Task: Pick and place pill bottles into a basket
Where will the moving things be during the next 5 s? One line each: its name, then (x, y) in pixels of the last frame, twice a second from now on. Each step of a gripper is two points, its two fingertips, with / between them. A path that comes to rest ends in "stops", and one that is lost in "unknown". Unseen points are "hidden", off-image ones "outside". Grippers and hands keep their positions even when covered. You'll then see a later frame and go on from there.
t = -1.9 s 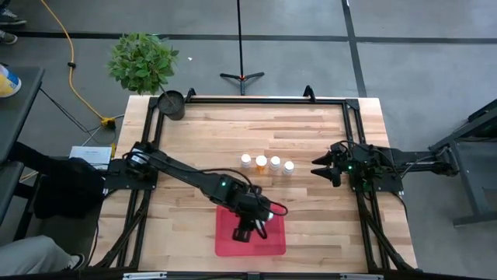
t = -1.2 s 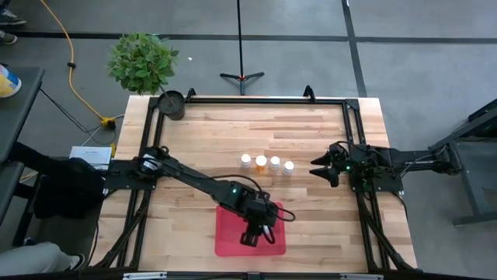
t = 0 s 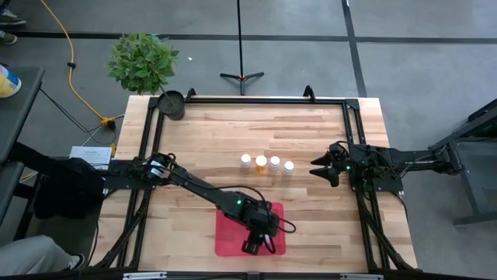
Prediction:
white pill bottle: (267, 238) hidden hidden (265, 235) (262, 240) (259, 246) stops
robot's left gripper: (268, 228)/(264, 242) (273, 227)/(270, 238) (278, 222)/(275, 233) (282, 192)/(280, 203) (258, 161)/(257, 171) (255, 151)/(255, 160) (248, 151)/(249, 162) (247, 151)/(248, 168) (246, 153)/(247, 168) stops

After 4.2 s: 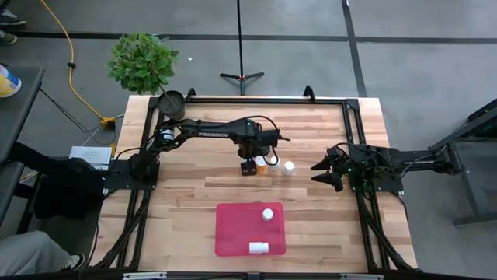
white pill bottle: (246, 161) hidden hidden hidden hidden (241, 182) (246, 207) (245, 207) (249, 210) (250, 211) (252, 213)
robot's left gripper: (246, 153)/(248, 167) (247, 155)/(248, 164) (247, 153)/(248, 162) (247, 129)/(249, 139) (234, 132)/(234, 143) (241, 177)/(237, 189) (245, 198)/(243, 209) (242, 201)/(242, 211) (246, 203)/(245, 213) (250, 204)/(249, 215) (250, 206)/(250, 216)

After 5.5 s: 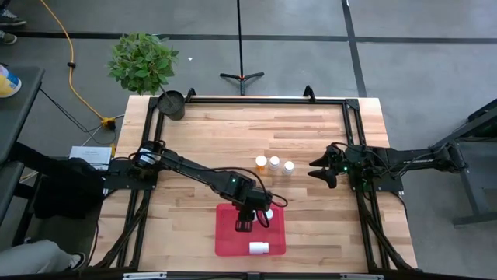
robot's left gripper: (253, 207)/(252, 217) (252, 208)/(251, 218) (253, 210)/(251, 222) (259, 209)/(257, 221) (268, 188)/(266, 201) (264, 155)/(265, 168) (265, 149)/(266, 160) (261, 152)/(262, 163) (267, 151)/(267, 163) (269, 151)/(270, 162) (259, 156)/(261, 167)

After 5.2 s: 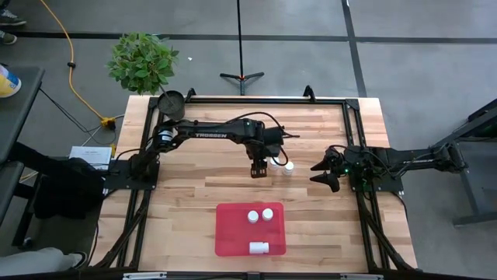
robot's left gripper: (262, 158)/(262, 169) (262, 149)/(264, 166) (262, 152)/(263, 169) (263, 154)/(265, 171) (263, 155)/(264, 170) (261, 159)/(262, 170) (257, 161)/(258, 171) (258, 156)/(259, 166) (251, 165)/(251, 175) (245, 194)/(243, 206) (243, 208)/(240, 221)

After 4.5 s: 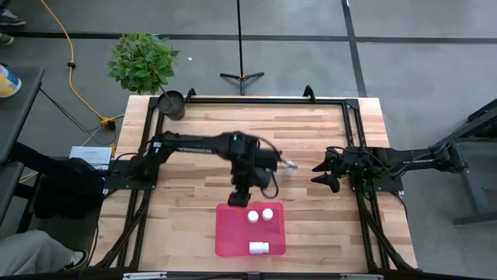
robot's left gripper: (245, 194)/(243, 206) (243, 208)/(240, 221) (242, 215)/(239, 229) (239, 207)/(236, 222) (241, 207)/(238, 220) (245, 201)/(243, 217) (256, 192)/(254, 209) (266, 155)/(267, 175) (270, 144)/(271, 165) (276, 146)/(277, 166) (275, 148)/(276, 167)

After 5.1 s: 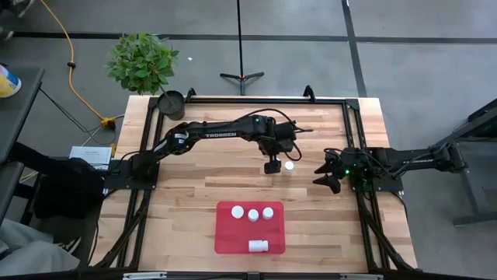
white pill bottle: hidden hidden hidden hidden hidden hidden hidden hidden (269, 130) (262, 151) (251, 196)
robot's left gripper: (276, 148)/(277, 167) (277, 151)/(278, 169) (273, 154)/(274, 171) (274, 155)/(275, 172) (275, 159)/(276, 171) (275, 161)/(276, 170) (275, 151)/(276, 160) (275, 134)/(276, 144) (269, 124)/(269, 135) (262, 145)/(258, 155) (254, 189)/(247, 200)

